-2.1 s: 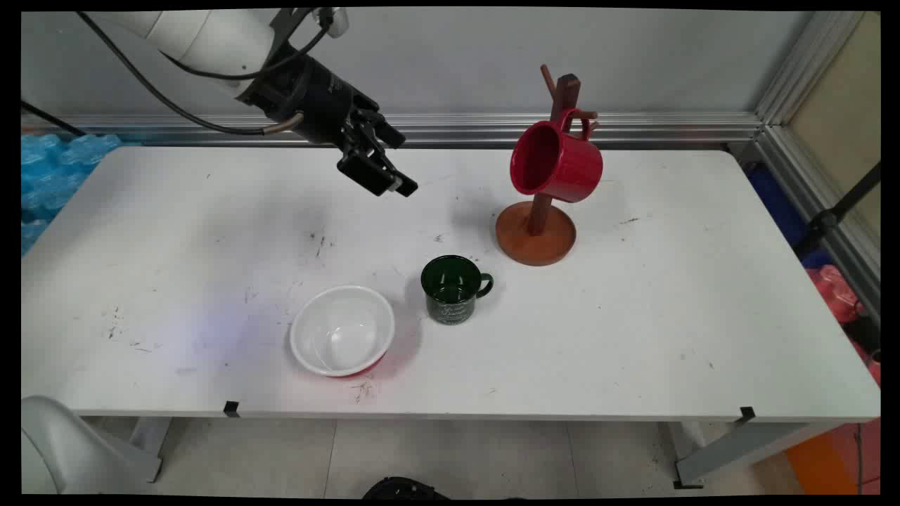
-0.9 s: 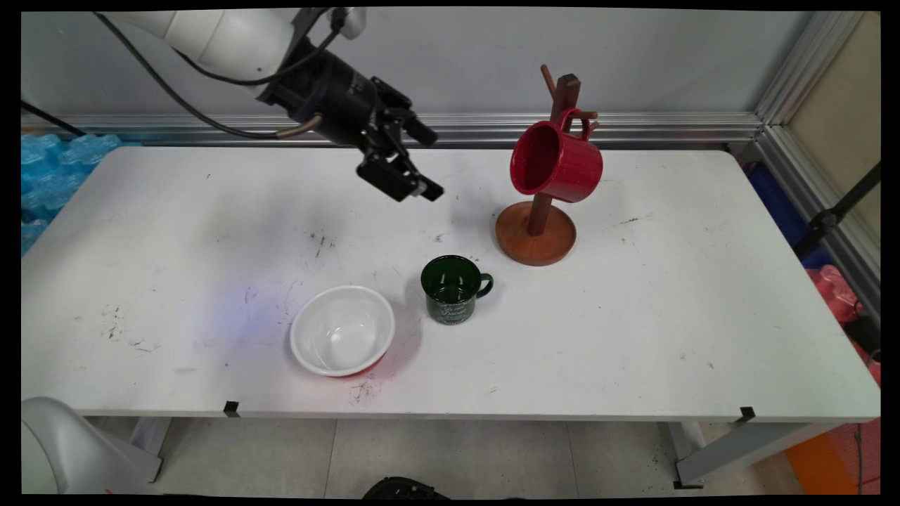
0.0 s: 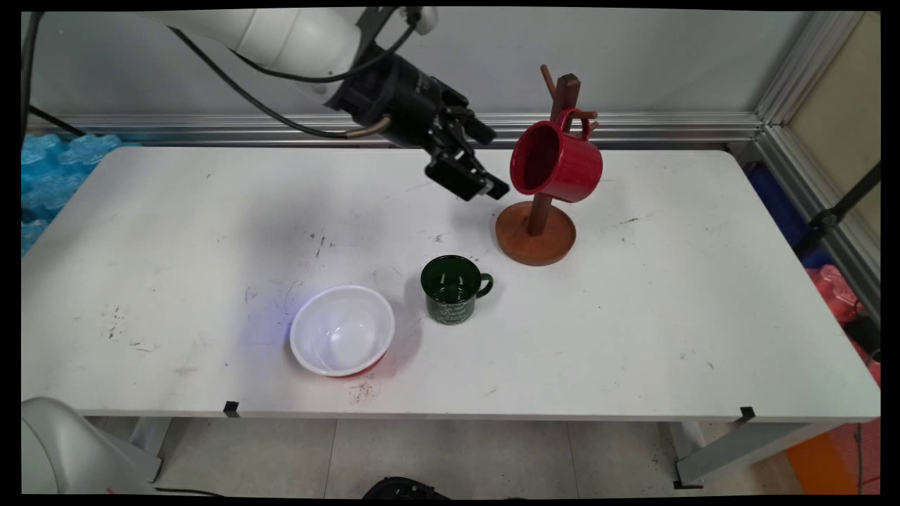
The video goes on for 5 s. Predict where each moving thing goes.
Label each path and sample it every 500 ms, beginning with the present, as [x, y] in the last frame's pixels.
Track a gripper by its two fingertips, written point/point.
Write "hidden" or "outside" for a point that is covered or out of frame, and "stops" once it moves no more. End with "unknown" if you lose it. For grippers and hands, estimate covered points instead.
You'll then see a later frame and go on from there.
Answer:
black robot gripper: [505, 191]/[492, 136] [539, 191]/[526, 142] [563, 195]/[550, 147] [577, 197]/[562, 151] [591, 196]/[573, 155] [603, 190]/[580, 156] [608, 186]/[582, 157] [602, 181]/[584, 161] [591, 171]/[585, 166] stops

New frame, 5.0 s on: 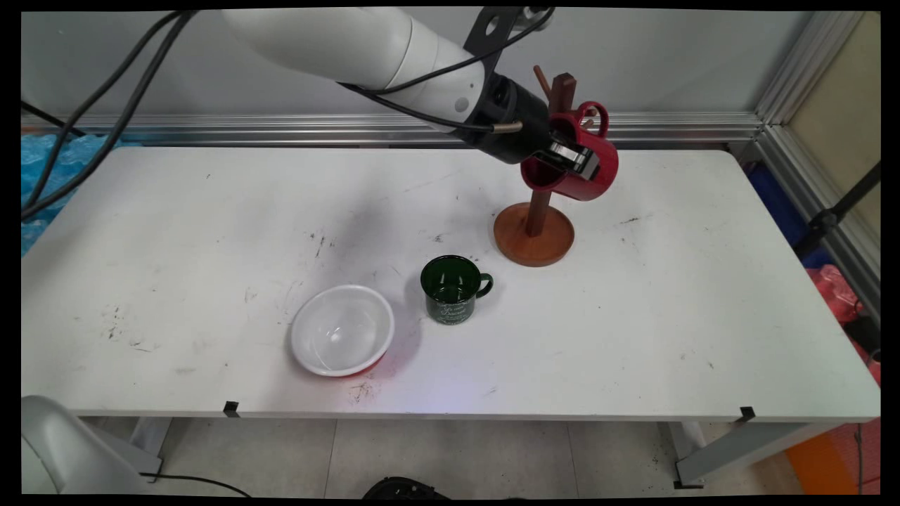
red mug: [571, 153] [573, 159] [574, 165] [555, 167] [515, 166] [476, 159] [445, 147] [422, 134] [418, 145] [415, 156] [413, 175]
black robot gripper: [595, 169]/[589, 163] [596, 175]/[590, 169] [597, 182]/[592, 175] [576, 188]/[571, 180] [531, 192]/[528, 184] [487, 187]/[485, 179] [452, 176]/[451, 168] [426, 161]/[426, 154] [423, 172]/[424, 164] [420, 185]/[422, 176] [420, 201]/[421, 192]

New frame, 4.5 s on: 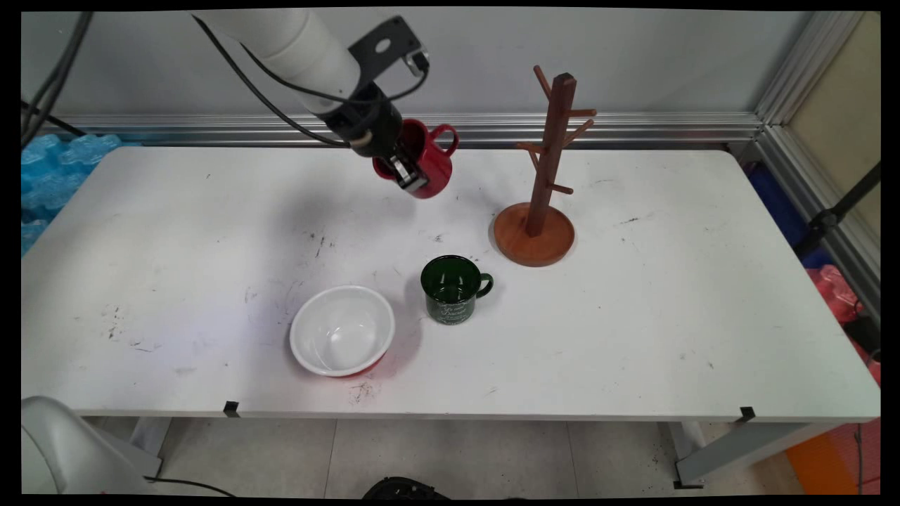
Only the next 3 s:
red mug: [415, 157] [413, 176] [413, 193] [415, 203] [414, 208] [416, 214] [417, 220]
black robot gripper: [420, 187]/[422, 179] [420, 202]/[421, 193] [423, 215]/[422, 206] [431, 222]/[428, 214] [433, 226]/[428, 216] [434, 229]/[424, 216] [434, 232]/[420, 215]

